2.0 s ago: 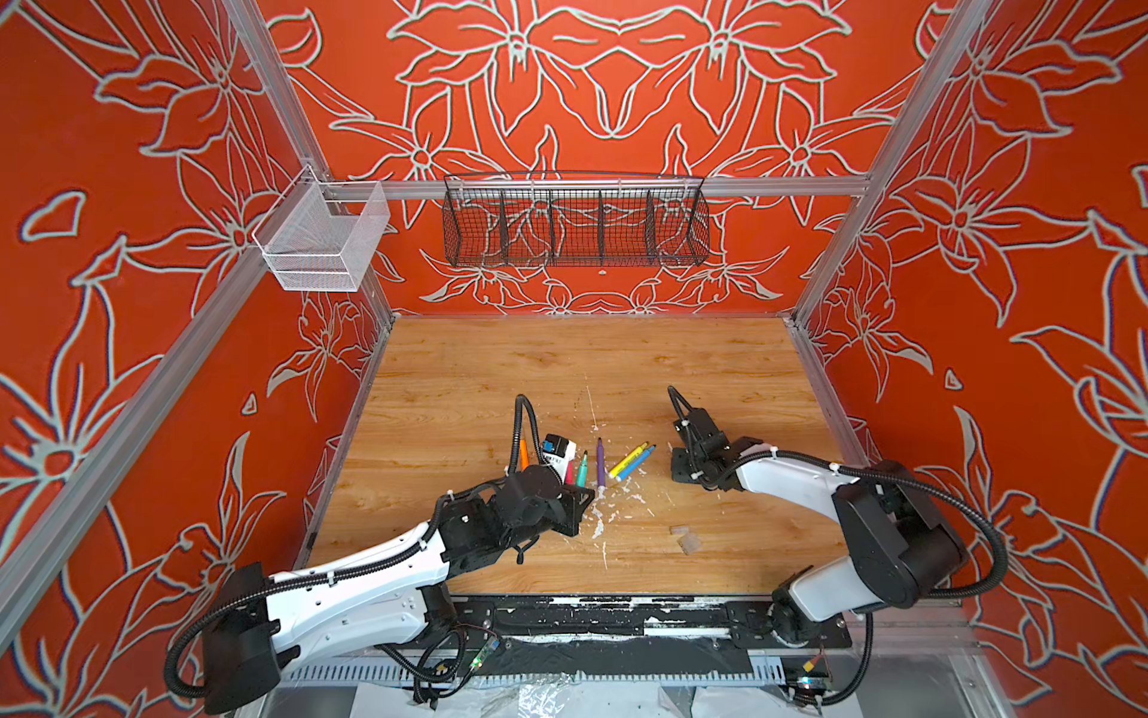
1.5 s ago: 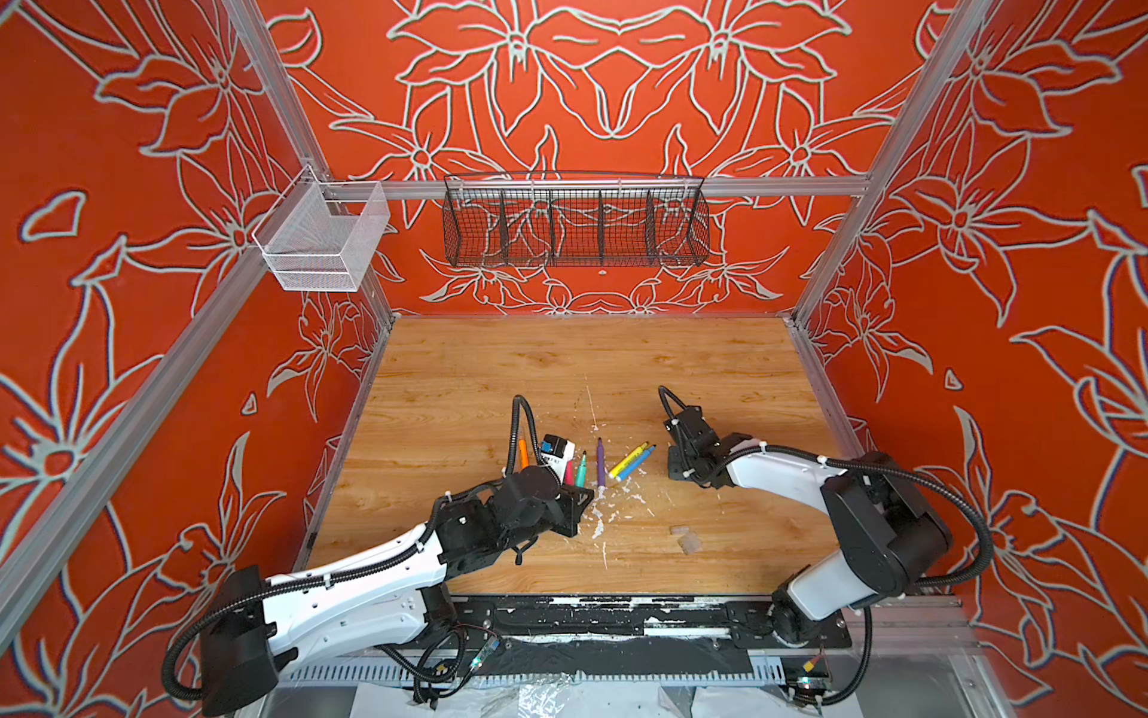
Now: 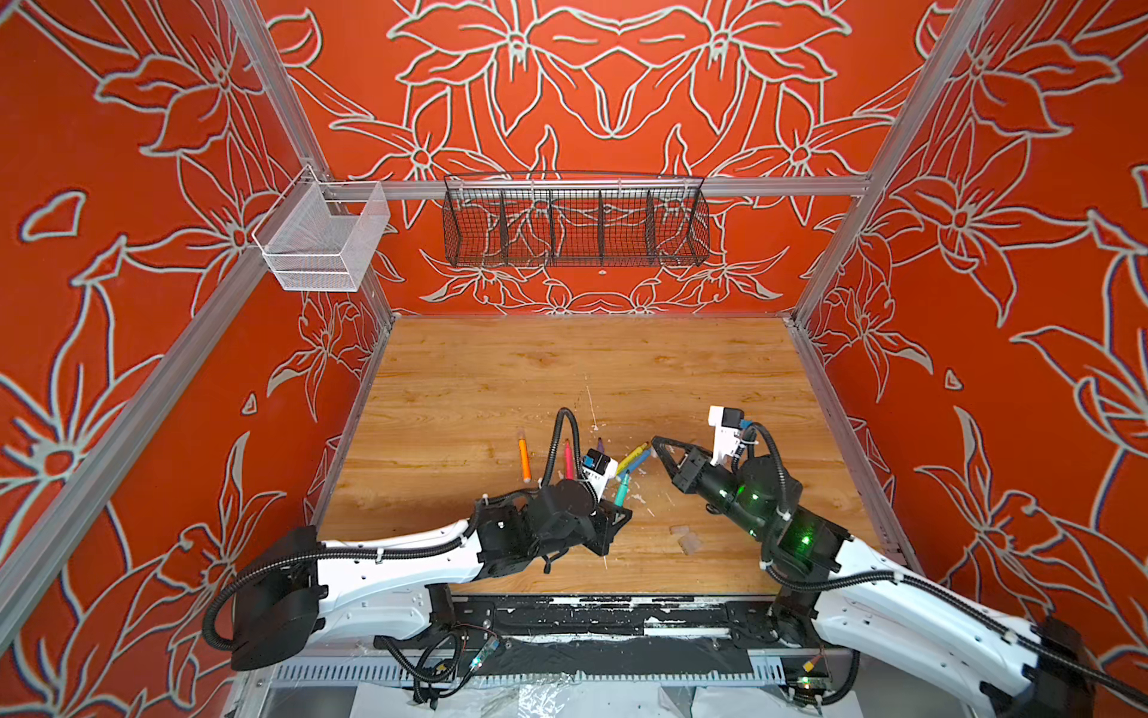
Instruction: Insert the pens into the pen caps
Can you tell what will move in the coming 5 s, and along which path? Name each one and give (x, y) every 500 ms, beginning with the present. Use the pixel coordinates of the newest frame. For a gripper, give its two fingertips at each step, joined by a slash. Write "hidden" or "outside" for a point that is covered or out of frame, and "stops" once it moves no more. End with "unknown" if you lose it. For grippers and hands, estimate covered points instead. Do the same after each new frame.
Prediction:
clear pen cap: (651, 445) (628, 455) (622, 457) (617, 460) stops
right gripper: (653, 440)/(658, 438) (628, 449)/(634, 446) (621, 451)/(627, 448) (615, 455)/(620, 451) (613, 464)/(618, 458) (615, 469)/(621, 464) (614, 466)/(621, 462) (613, 463)/(621, 460) (610, 460)/(617, 456) stops

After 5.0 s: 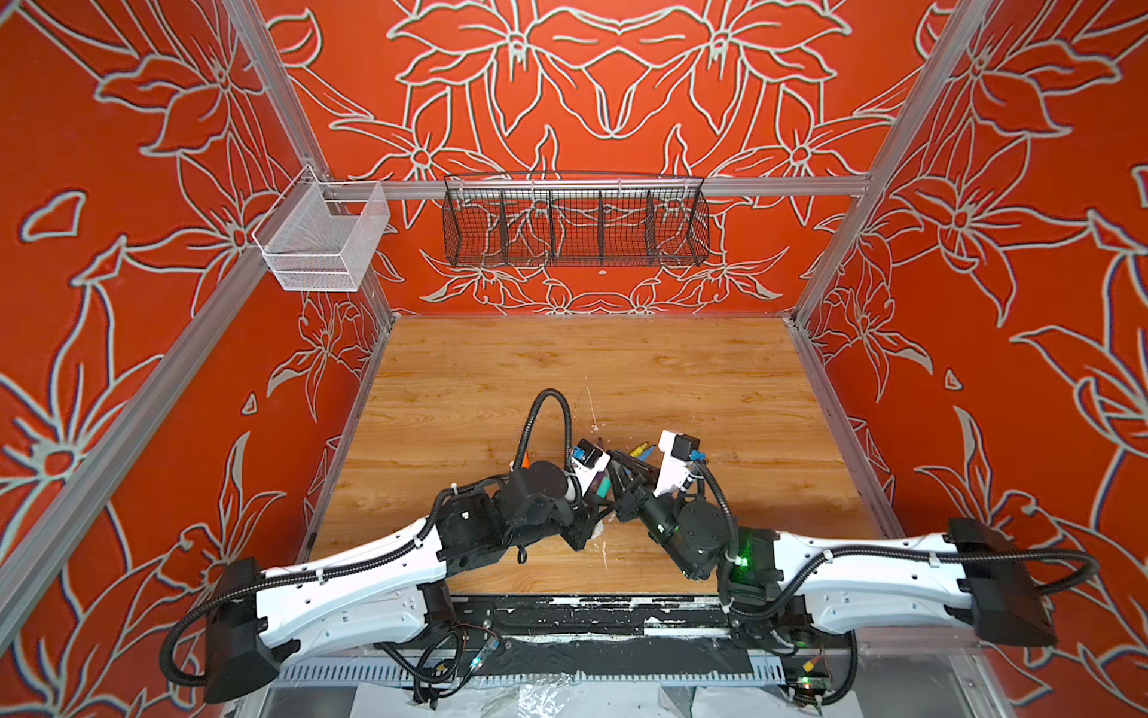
green pen: (603, 492) (599, 494) (598, 494) (571, 451) hidden hidden hidden hidden hidden hidden hidden
clear pen cap: (612, 461) hidden hidden (549, 398) hidden hidden hidden hidden hidden hidden hidden
left gripper: (596, 503)/(613, 506) (592, 504)/(608, 510) (591, 504)/(608, 511) (566, 459)/(587, 460) (546, 454)/(564, 456) (547, 473)/(562, 478) (545, 474)/(561, 476) (535, 467)/(550, 468) (541, 468)/(559, 469) (560, 479)/(582, 480) (565, 486)/(586, 490)
right gripper: (606, 458)/(613, 452) (603, 466)/(612, 459) (606, 470)/(615, 462) (625, 468)/(643, 460) (681, 457)/(693, 436) (718, 462)/(726, 432) (726, 477)/(735, 447) stops

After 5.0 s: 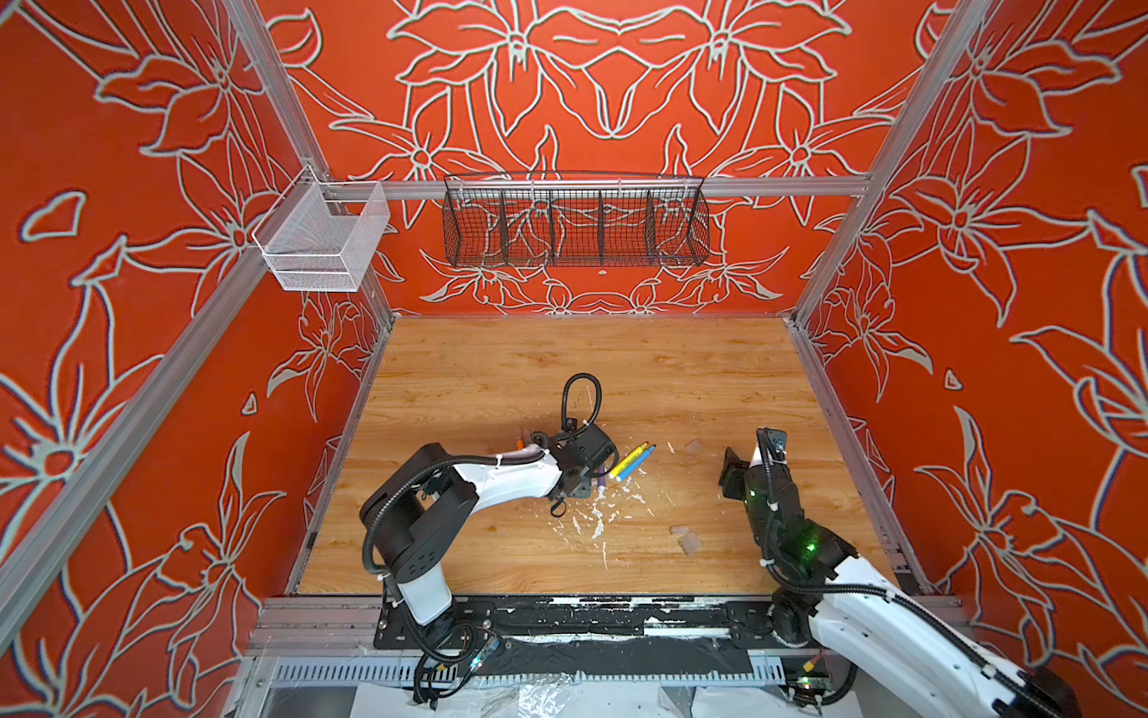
right gripper: (721, 479)/(728, 449) (721, 479)/(728, 449) (721, 479)/(728, 449) (712, 476)/(714, 447) (615, 468)/(630, 465) (590, 464)/(607, 462) (585, 462)/(601, 460) (583, 463)/(599, 461) (581, 461)/(597, 460) (605, 460)/(621, 458) (654, 457)/(675, 455)

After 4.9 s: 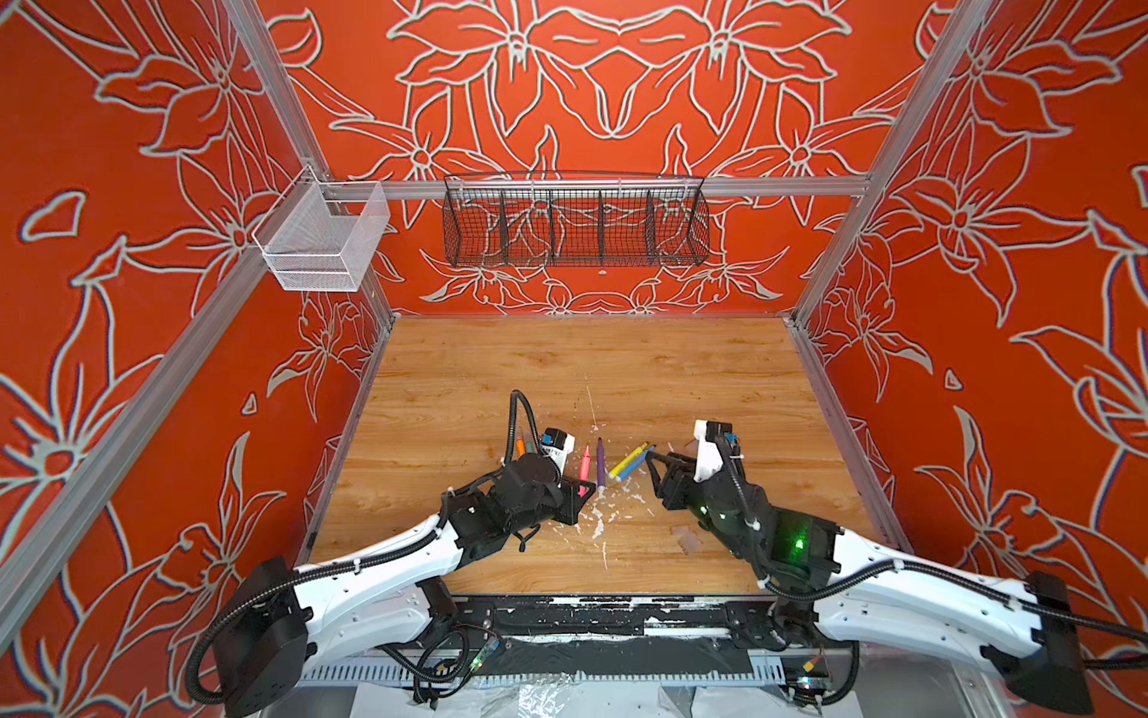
right gripper: (646, 456)/(667, 452) (689, 462)/(706, 466) (686, 438)/(703, 445) (678, 430)/(698, 437) (680, 438)/(701, 445) (683, 448)/(703, 455) (682, 456)/(701, 463) (680, 460)/(700, 465) (676, 461)/(692, 466) (674, 460)/(687, 464) (673, 456)/(683, 460)

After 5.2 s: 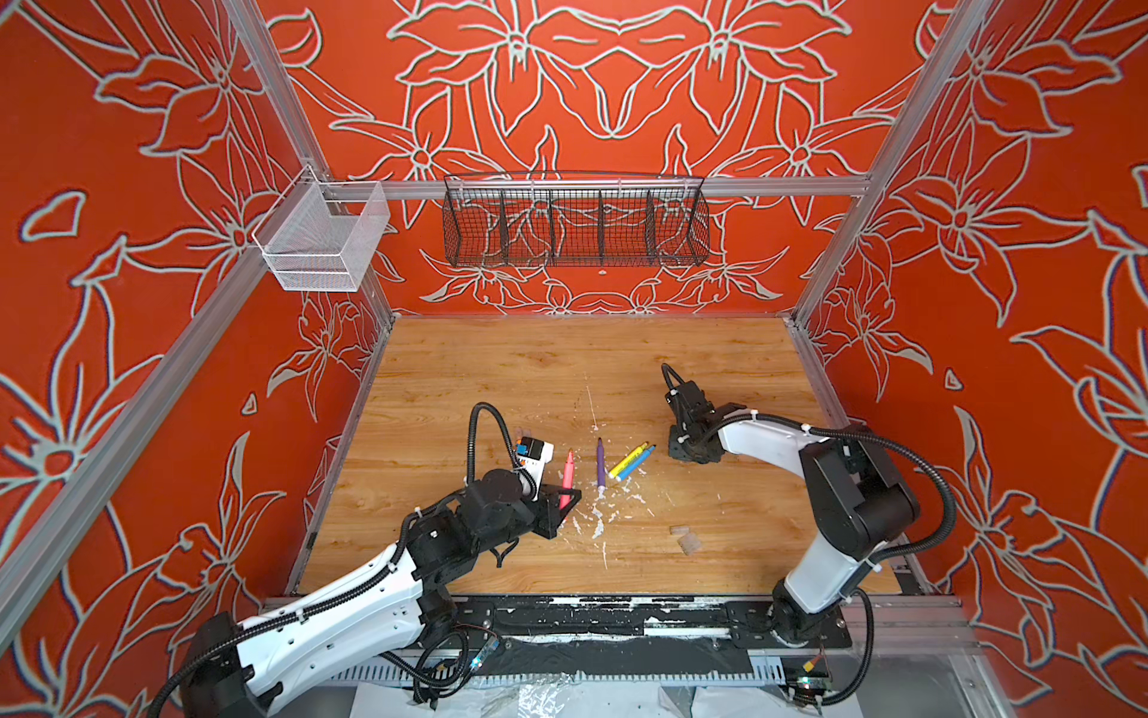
pink pen: (567, 479) (570, 481) (597, 501) (615, 508) (615, 503) (614, 499) (612, 495) (610, 493) (607, 490) (612, 492) (613, 499)
clear pinkish pen cap: hidden hidden (662, 433) (637, 443) (627, 445) (621, 450) (619, 460) stops
left gripper: (561, 492)/(581, 492) (565, 494)/(583, 495) (592, 512)/(610, 515) (608, 517)/(628, 521) (608, 515)/(628, 518) (607, 512)/(626, 516) (605, 510)/(622, 513) (603, 505)/(624, 507) (600, 500)/(623, 502) (603, 507)/(624, 510) (604, 512)/(627, 516)
right gripper: (673, 454)/(682, 458) (674, 460)/(682, 463) (662, 431)/(665, 427) (635, 438)/(640, 434) (626, 438)/(631, 434) (619, 443)/(625, 439) (617, 454)/(622, 449) (615, 460)/(621, 457) (614, 470)/(621, 467) (629, 468)/(646, 461) (613, 461)/(625, 455)

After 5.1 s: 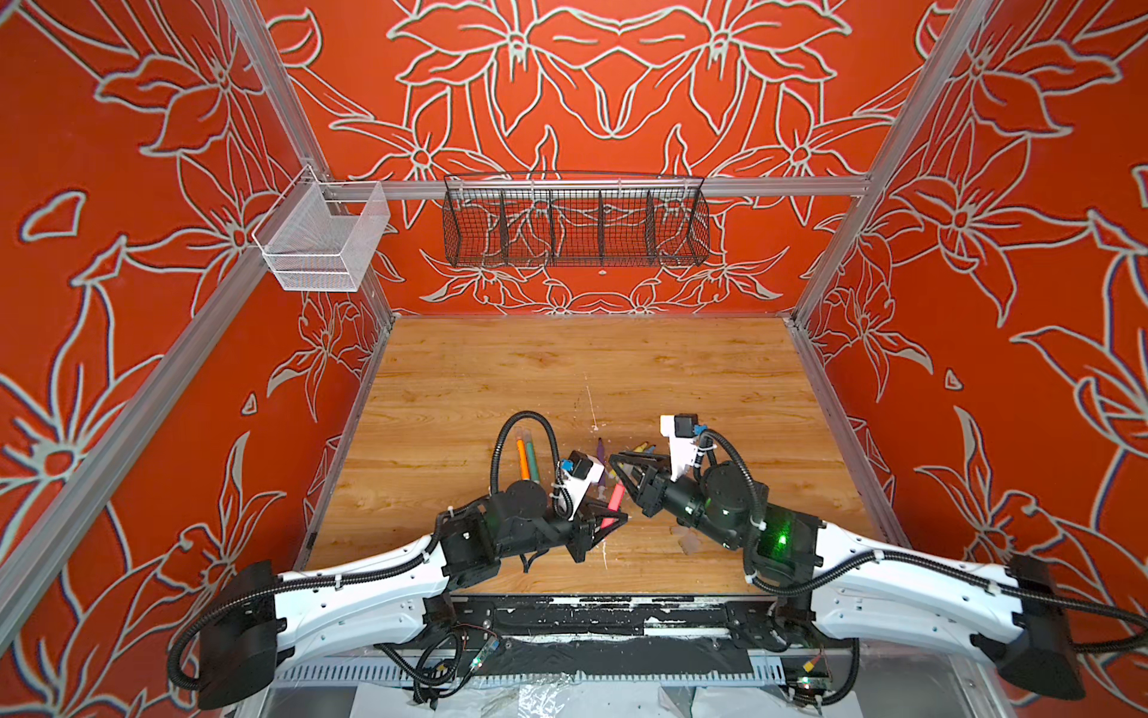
pink pen: (613, 501) (613, 494) (606, 485) (602, 481) (601, 481) (569, 442) (572, 467) hidden hidden hidden hidden
clear pinkish pen cap: (619, 467) (618, 461) (616, 454) (615, 454) (617, 456) (574, 418) (574, 443) hidden hidden hidden hidden
left gripper: (605, 513)/(628, 517) (604, 507)/(625, 508) (597, 493)/(619, 496) (593, 488)/(615, 492) (592, 488)/(615, 492) (560, 452)/(579, 454) (565, 477)/(579, 479) (570, 497)/(585, 499) (569, 497)/(583, 499) (562, 476)/(576, 479) (558, 465)/(572, 468)
right gripper: (610, 460)/(621, 454) (609, 452)/(620, 448) (608, 440)/(618, 436) (607, 438)/(618, 433) (608, 441)/(619, 437) (660, 427)/(683, 424) (723, 467)/(726, 433) (726, 474)/(734, 442) (719, 481)/(723, 451) stops

